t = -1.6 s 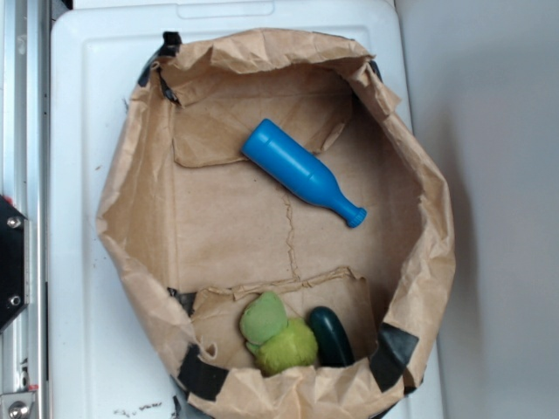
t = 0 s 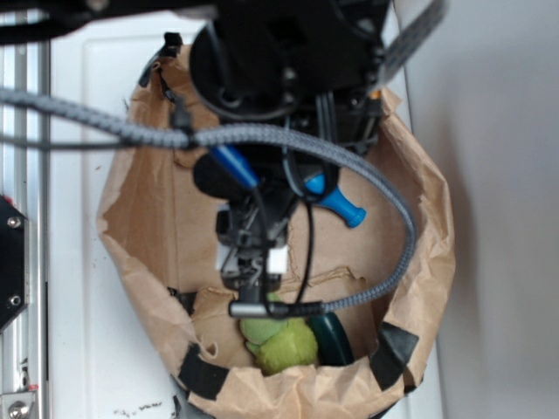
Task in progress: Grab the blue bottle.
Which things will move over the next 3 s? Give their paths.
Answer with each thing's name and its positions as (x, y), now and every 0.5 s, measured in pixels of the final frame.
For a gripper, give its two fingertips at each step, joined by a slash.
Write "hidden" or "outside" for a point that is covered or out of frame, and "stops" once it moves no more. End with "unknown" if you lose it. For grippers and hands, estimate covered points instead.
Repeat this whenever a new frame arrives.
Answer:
blue plastic bottle: (300, 171) (300, 171) (300, 171) (300, 171) (304, 167) (309, 163) (301, 174)
robot's right gripper: (260, 171)/(245, 284) (264, 169)/(249, 282) (297, 163)/(272, 255) (292, 155)/(258, 233) (324, 154)/(293, 226) (332, 161)/(303, 211) (294, 165)/(258, 220)

